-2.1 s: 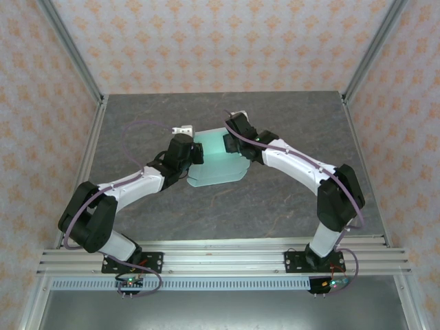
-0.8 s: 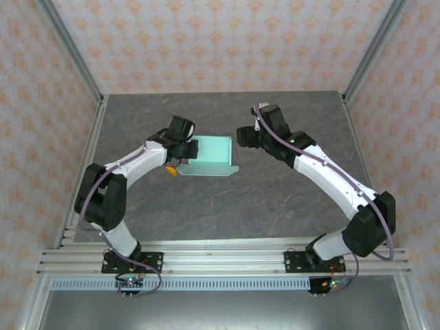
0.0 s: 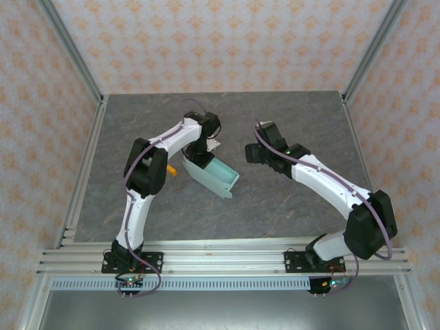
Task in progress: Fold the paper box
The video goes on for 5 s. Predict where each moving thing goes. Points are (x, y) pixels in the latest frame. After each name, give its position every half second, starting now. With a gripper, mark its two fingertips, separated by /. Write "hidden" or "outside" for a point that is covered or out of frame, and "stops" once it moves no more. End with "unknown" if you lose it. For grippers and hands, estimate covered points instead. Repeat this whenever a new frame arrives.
mint green paper box: (211, 175) (214, 173) (218, 172) (222, 172) (225, 172) (224, 170) (222, 169) (220, 168) (219, 167) (218, 167) (218, 164)
robot's left gripper: (199, 167)/(200, 168) (202, 165)/(203, 166) (205, 159)/(206, 160) (218, 157)/(219, 160) (220, 153)/(224, 163) (227, 129)/(234, 140) (168, 136)/(179, 136) (189, 164)/(193, 163) (206, 156)/(210, 155) (215, 134)/(220, 134) (153, 147)/(163, 143)
robot's right gripper: (252, 150)/(269, 148) (254, 152)/(272, 149) (262, 150)/(280, 148) (271, 153)/(290, 152) (269, 159)/(287, 158) (255, 170)/(272, 170) (236, 177)/(247, 178) (226, 180)/(235, 181) (236, 174)/(246, 176) (236, 186)/(245, 186) (210, 195)/(217, 194)

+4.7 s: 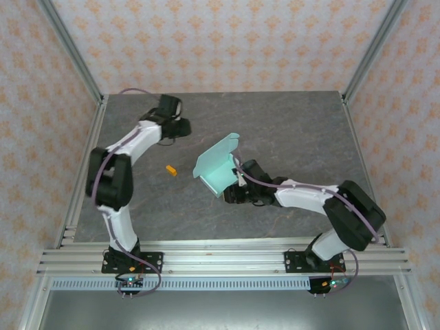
robot's left gripper: (180, 131)/(188, 129) (146, 159)/(157, 154) (146, 161)/(157, 156) (146, 162)/(157, 157) (146, 162)/(157, 157) (147, 162)/(158, 157) (147, 162)/(158, 157) (147, 162)/(158, 157) (147, 163)/(158, 158) (156, 175)/(169, 171) (164, 168)/(177, 164)
robot's right gripper: (226, 195)/(234, 194) (201, 190)/(209, 188) (225, 173)/(234, 172) (240, 172)/(246, 172) (237, 169)/(242, 169) (238, 170)/(240, 169) (237, 169)/(238, 169) (237, 169)/(238, 169) (233, 171)/(238, 168) (226, 160)/(235, 158) (227, 163)/(236, 160)

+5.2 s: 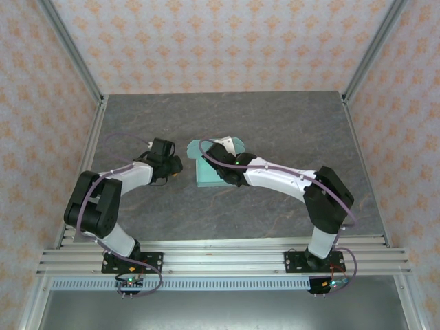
mint green paper box: (216, 162) (216, 162) (216, 162) (216, 162) (216, 162) (216, 162) (216, 161) (216, 160) (216, 157) (215, 153) (216, 148)
small orange block: (171, 170) (172, 171) hidden hidden hidden (206, 171) (206, 171) (206, 170) (205, 167) (205, 162) (207, 158)
robot's left gripper: (166, 168)/(177, 164) (169, 167)/(173, 165) (201, 168)/(204, 169) (212, 165)/(218, 168) (199, 156)/(209, 160) (169, 154)/(185, 156) (178, 148)/(192, 153) (184, 143)/(197, 149) (189, 146)/(195, 148) (191, 144)/(193, 144) (194, 142)/(195, 142)
robot's right gripper: (227, 163)/(236, 160) (226, 164)/(236, 161) (250, 151)/(263, 149) (257, 156)/(271, 155) (253, 158)/(267, 156) (248, 150)/(259, 144) (242, 154)/(250, 146) (237, 149)/(241, 144) (238, 146)/(240, 144) (236, 143)/(237, 142) (234, 137)/(235, 137)

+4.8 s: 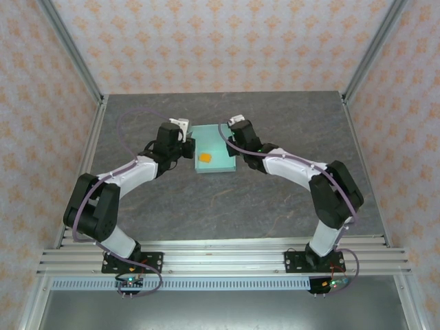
mint green paper box: (214, 148) (219, 148) (219, 151) (220, 155) (220, 158) (221, 161) (217, 165) (215, 163) (212, 162) stops
robot's left gripper: (192, 141)/(193, 141) (197, 143)/(197, 143) (197, 146)/(197, 146) (198, 151)/(198, 151) (199, 154)/(199, 154) (198, 158)/(198, 158) (197, 162)/(197, 162) (197, 164)/(197, 164) (196, 164)/(197, 164) (191, 166)/(191, 165) (190, 166)/(191, 165)
robot's right gripper: (234, 138)/(234, 138) (236, 136)/(237, 136) (236, 139)/(236, 139) (236, 142)/(236, 142) (237, 145)/(237, 145) (236, 149)/(237, 149) (236, 154)/(237, 154) (236, 158)/(238, 158) (236, 161)/(243, 161) (234, 168)/(246, 167) (237, 158)/(251, 157)

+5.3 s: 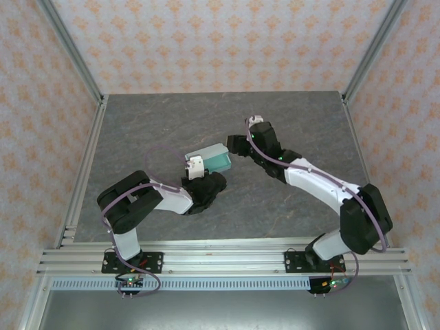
robot's left gripper: (190, 166)/(191, 165) (190, 165)/(191, 165) (188, 165)/(193, 164) (183, 169)/(194, 167) (179, 177)/(193, 177) (164, 156)/(179, 152) (179, 161)/(193, 158) (180, 166)/(194, 163) (181, 165)/(195, 162) (175, 155)/(191, 152) (182, 144)/(198, 144)
robot's right gripper: (231, 139)/(246, 138) (222, 141)/(236, 142) (224, 146)/(236, 147) (224, 147)/(236, 148) (224, 147)/(236, 148) (224, 148)/(236, 149) (224, 150)/(236, 151) (225, 155)/(236, 155) (225, 153)/(235, 152) (229, 149)/(241, 147) (231, 171)/(243, 169)

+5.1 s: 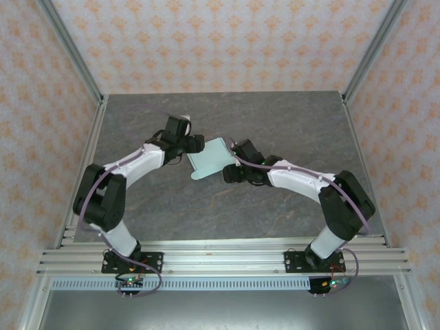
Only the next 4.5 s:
mint green paper box: (211, 158) (213, 159) (215, 161) (217, 162) (215, 159) (218, 155) (219, 153) (225, 154) (229, 155) (229, 155)
robot's left gripper: (183, 142)/(200, 141) (197, 146)/(211, 146) (198, 155)/(211, 155) (198, 156)/(209, 155) (199, 158)/(207, 157) (204, 157)/(210, 155) (206, 157)/(213, 154) (213, 162)/(221, 160) (200, 163)/(212, 161) (207, 169)/(224, 175)
robot's right gripper: (227, 174)/(239, 171) (227, 176)/(239, 174) (235, 172)/(246, 172) (232, 165)/(240, 169) (230, 160)/(231, 160) (230, 153)/(230, 153) stops

